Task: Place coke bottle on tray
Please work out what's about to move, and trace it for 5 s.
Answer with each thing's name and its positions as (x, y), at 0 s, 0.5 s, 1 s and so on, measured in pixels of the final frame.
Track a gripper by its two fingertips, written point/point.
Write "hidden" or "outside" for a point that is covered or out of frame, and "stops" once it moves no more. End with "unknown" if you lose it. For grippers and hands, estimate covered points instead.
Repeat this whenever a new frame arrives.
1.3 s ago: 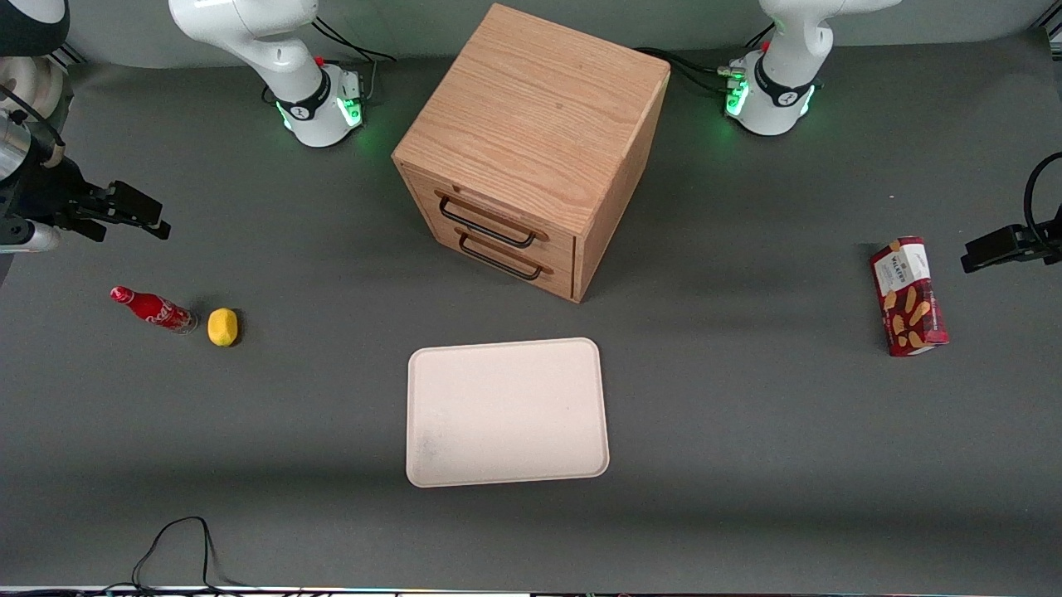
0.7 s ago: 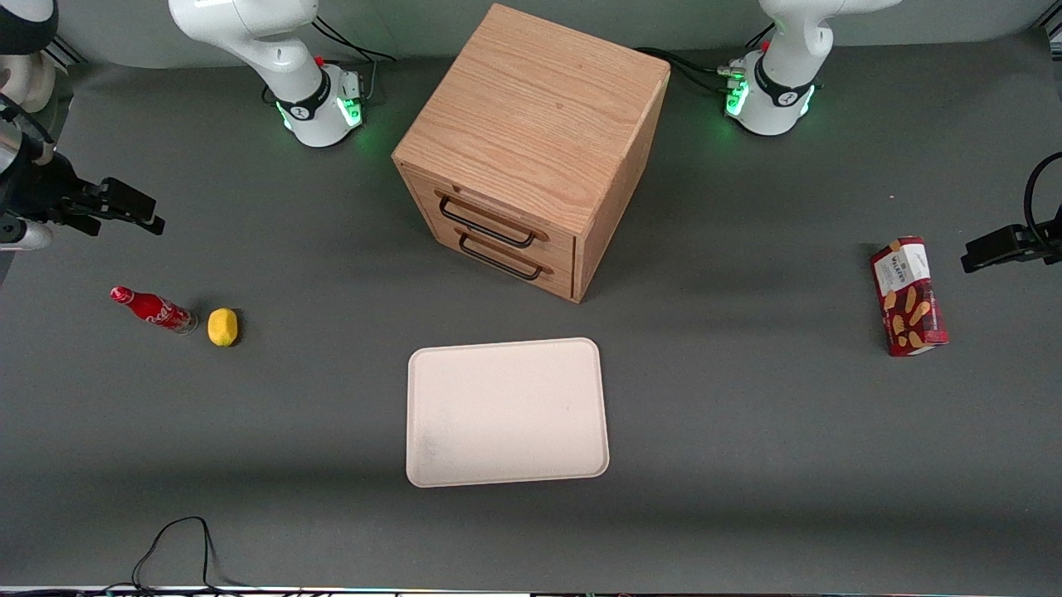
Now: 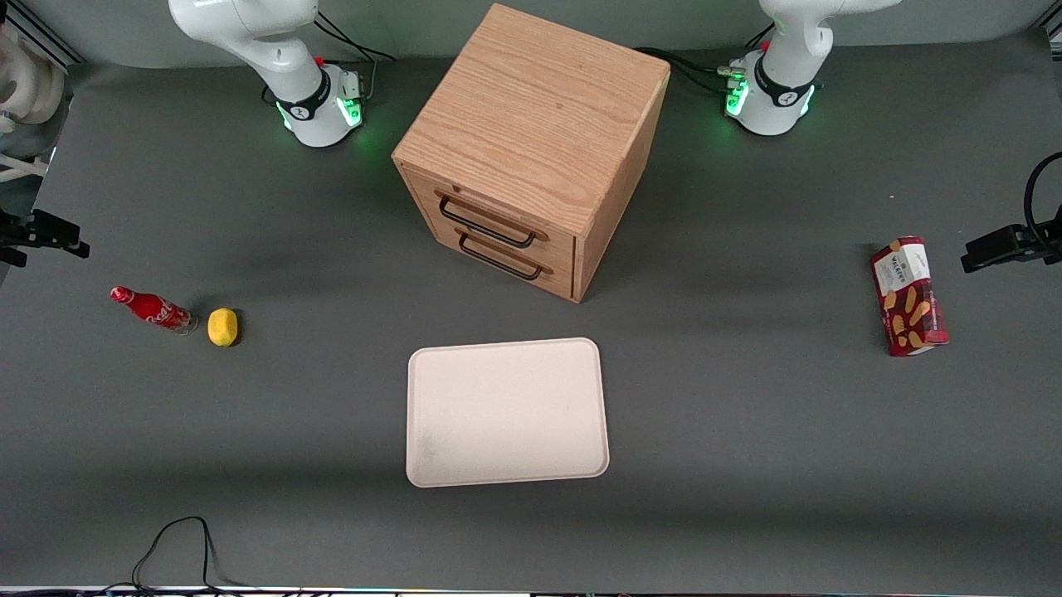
red coke bottle: (158, 310) (158, 310) (158, 310) (158, 310) (158, 310) (159, 318) (108, 320) (99, 286) (198, 327) (296, 368) (378, 404)
gripper: (31, 262)/(89, 254) (60, 286)/(113, 276) (86, 301)/(134, 289) (106, 307)/(150, 295) (127, 304)/(144, 300) (127, 310)/(144, 305) (76, 317)/(96, 310) (57, 276)/(84, 267) (190, 299)/(216, 293) (285, 359)/(308, 355) (350, 393)/(373, 389)

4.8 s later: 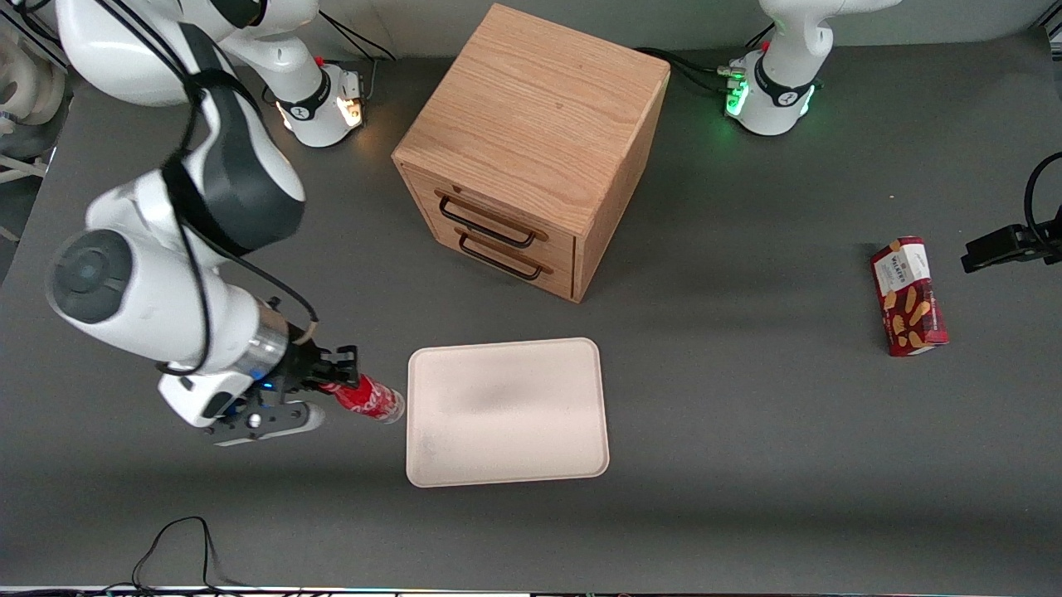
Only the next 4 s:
red coke bottle: (365, 396) (402, 420) (419, 433) (423, 437) stops
gripper: (332, 386)/(354, 382) (377, 414)/(398, 410) (396, 424)/(415, 421) (396, 430)/(415, 426) (401, 435)/(421, 431) (382, 444)/(432, 435) (357, 428)/(411, 419) (215, 320)/(275, 322) (125, 218)/(184, 220)

